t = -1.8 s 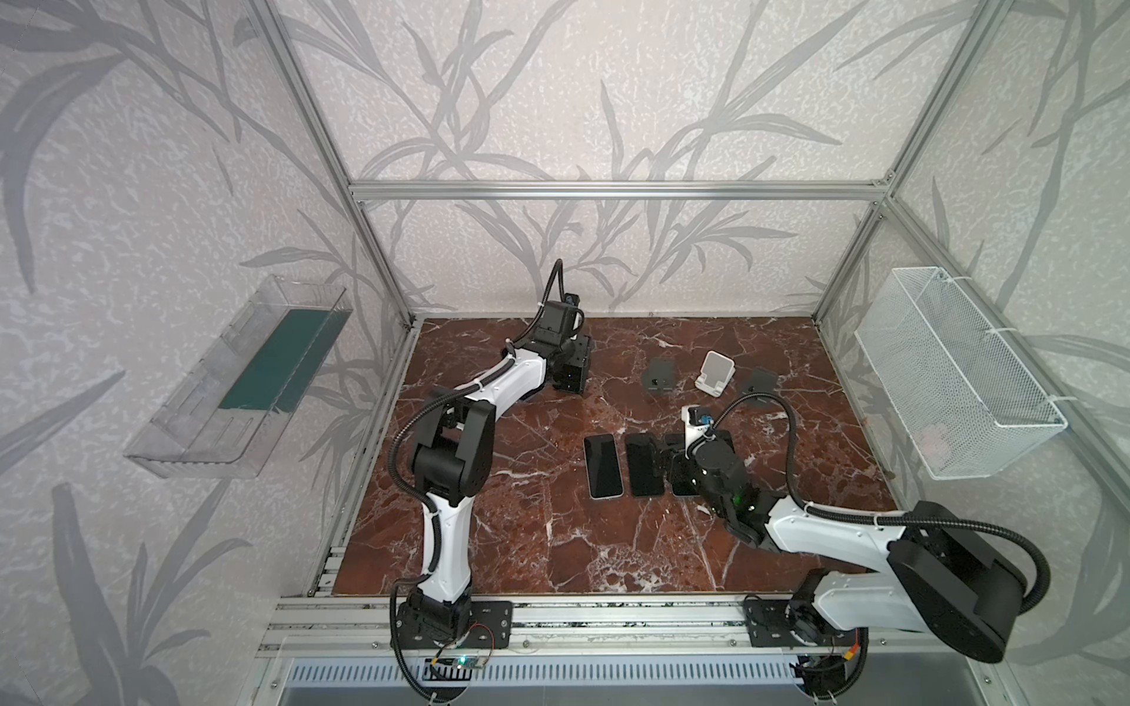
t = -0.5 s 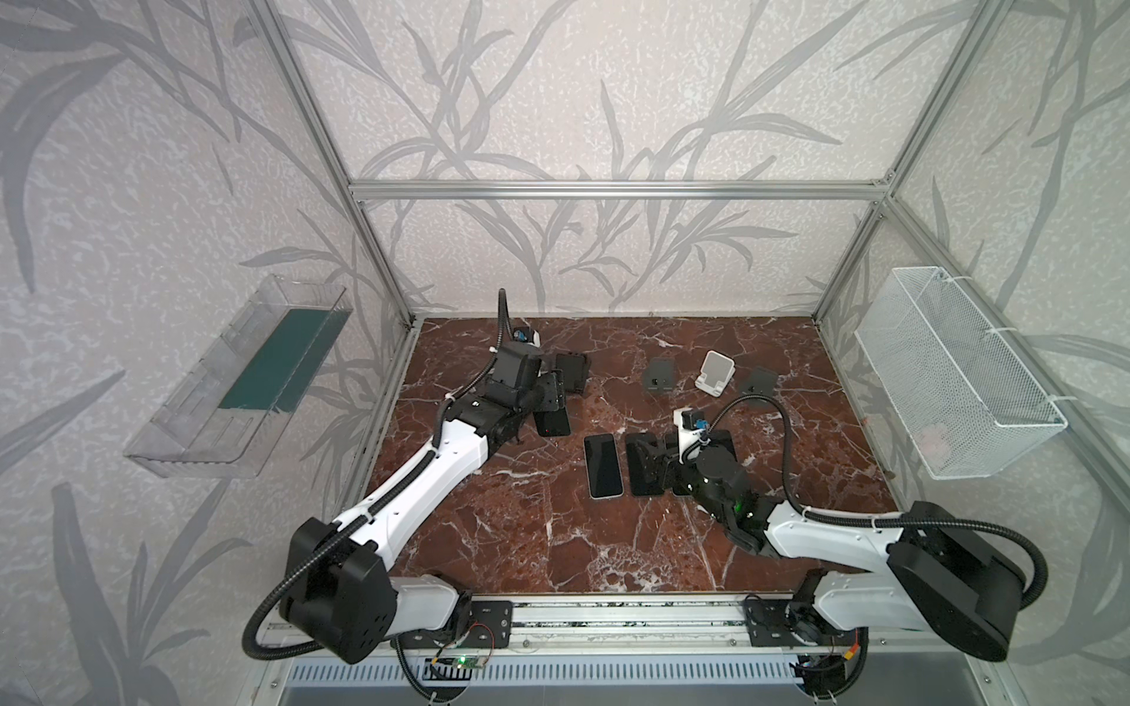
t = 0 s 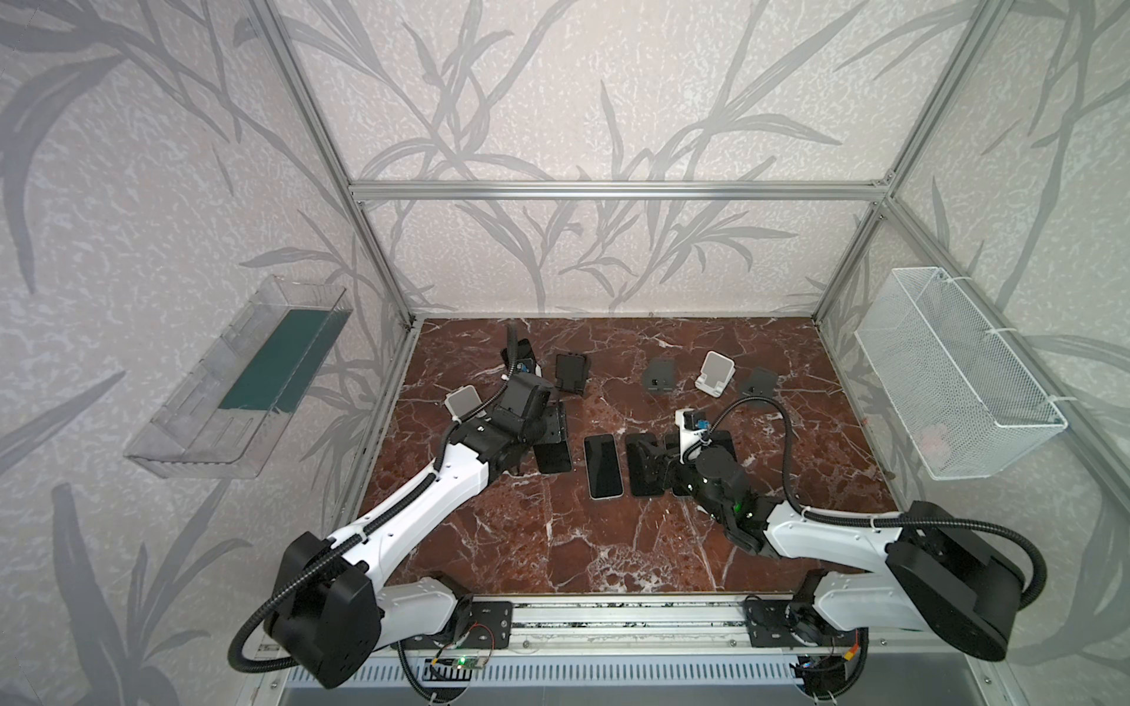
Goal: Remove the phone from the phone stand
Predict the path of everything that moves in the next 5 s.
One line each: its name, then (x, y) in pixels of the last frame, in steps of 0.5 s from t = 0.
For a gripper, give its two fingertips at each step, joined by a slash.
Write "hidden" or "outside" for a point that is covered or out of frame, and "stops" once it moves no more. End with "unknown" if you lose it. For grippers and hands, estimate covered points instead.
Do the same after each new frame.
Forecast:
black smartphone: (551, 443) (557, 464) (561, 471) (565, 466) stops
robot's left gripper: (536, 415)/(566, 413) (542, 439)/(572, 434) (549, 442)/(578, 439) stops

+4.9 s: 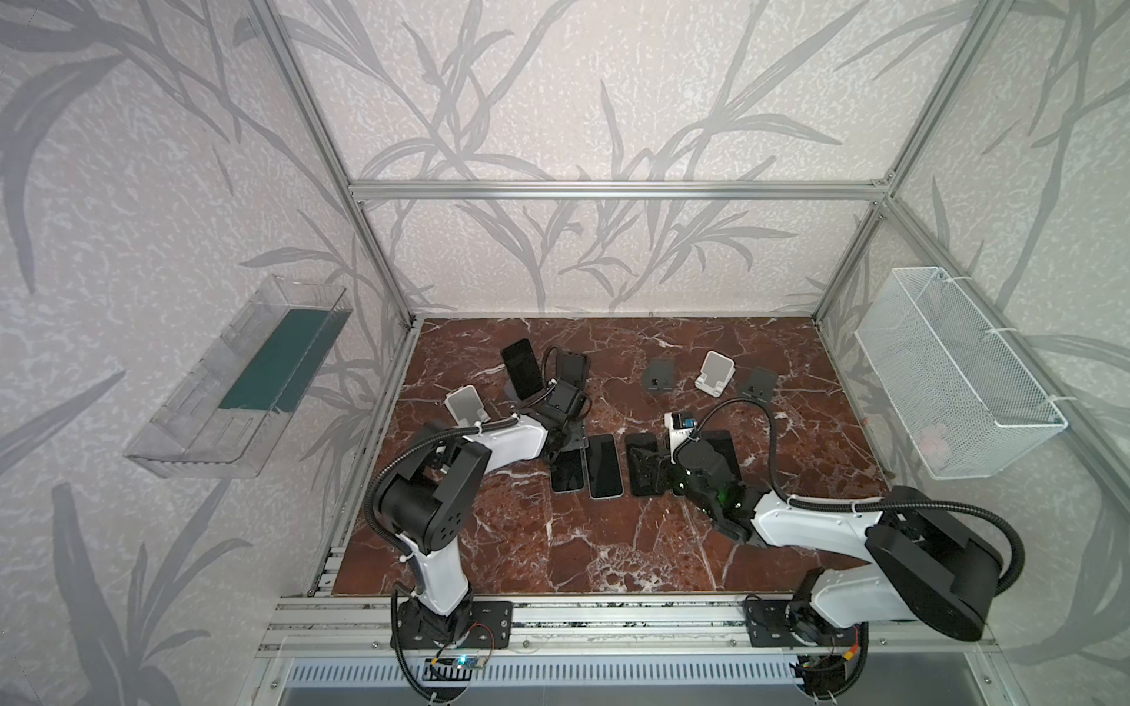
robot's left gripper: (555, 438)/(583, 434) (560, 443)/(589, 440) (557, 447)/(588, 444) (550, 454)/(582, 449) (531, 395)/(572, 389) (505, 351)/(536, 337) (502, 361)/(539, 341) (512, 359)/(550, 345) (510, 363)/(546, 347) (508, 368)/(544, 353) (506, 374)/(538, 359)

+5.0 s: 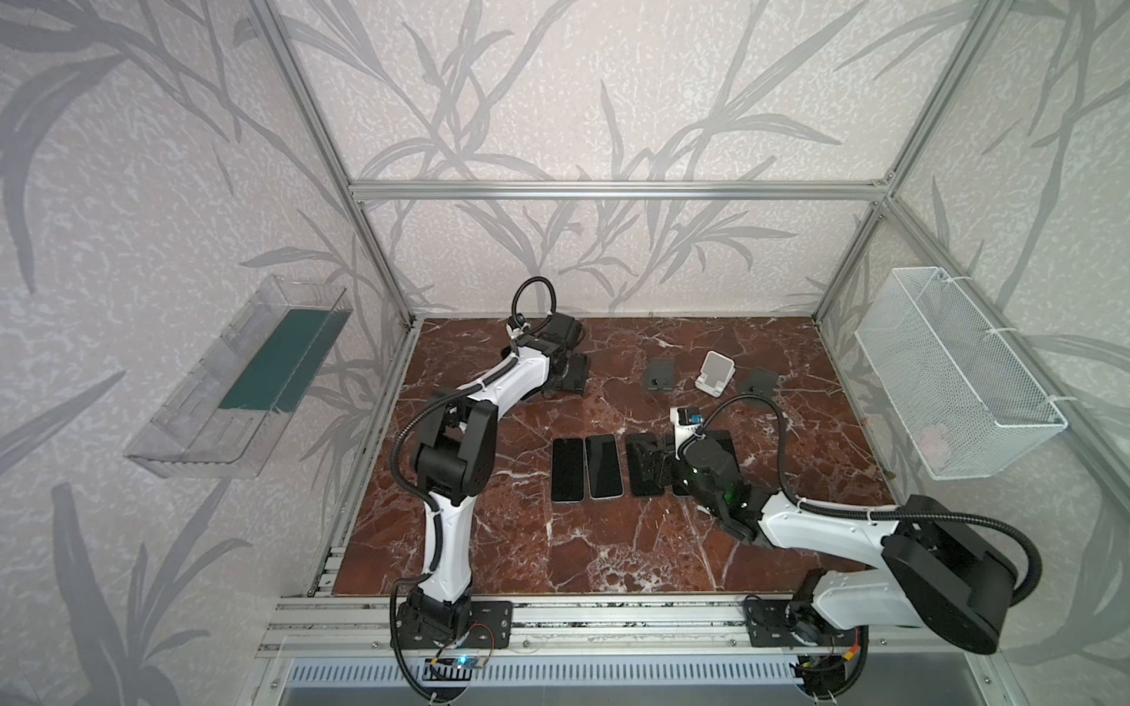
black smartphone: (523, 369) (524, 372) (526, 375) (528, 378) (527, 407) (526, 435) (529, 462) (526, 473) stops
robot's left gripper: (506, 374)/(538, 359) (508, 371)/(535, 359) (508, 371)/(533, 360) (507, 374)/(533, 365) (506, 372)/(534, 364) (511, 417)/(541, 413) (520, 456)/(549, 456) (519, 464)/(548, 464) stops

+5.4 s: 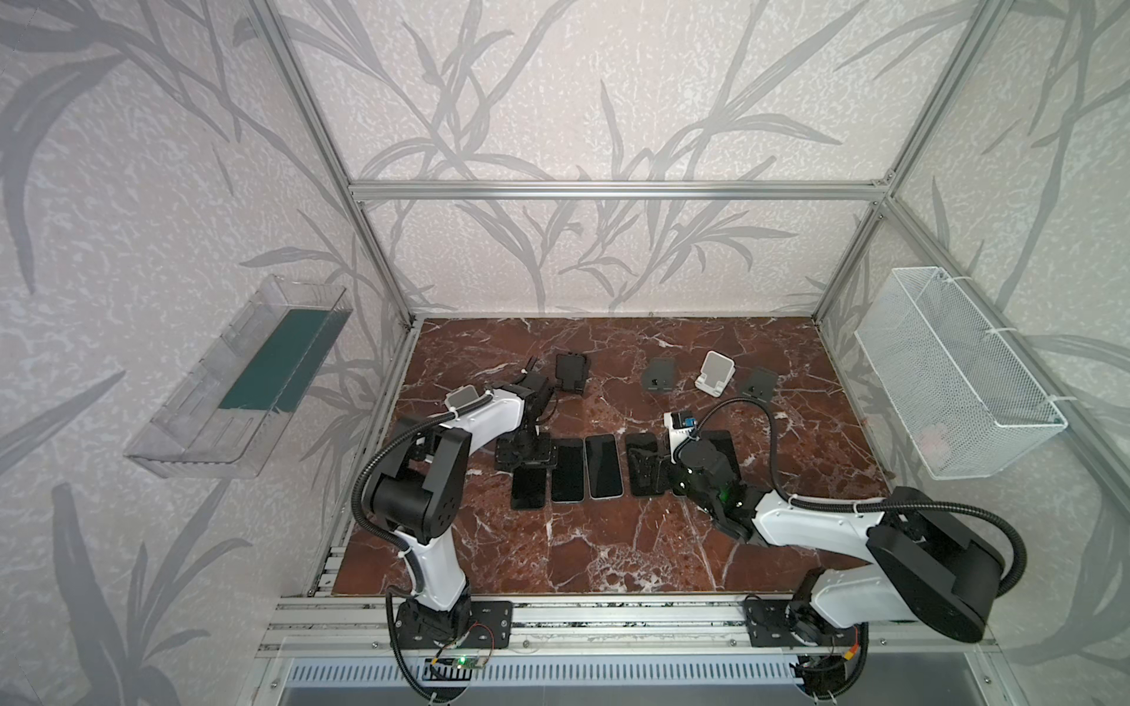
robot's left gripper: (519, 470)/(554, 468) (515, 445)/(558, 443) (475, 385)/(524, 380) (443, 441)/(489, 433) (436, 422)/(480, 411) stops
robot's right gripper: (632, 450)/(665, 444) (632, 450)/(665, 444) (632, 450)/(665, 444) (633, 450)/(666, 444) (634, 449)/(667, 443) (634, 449)/(668, 442) (645, 440)/(681, 436) (643, 418)/(685, 407) (708, 414)/(755, 406) (726, 424)/(770, 419) (732, 406)/(776, 402)

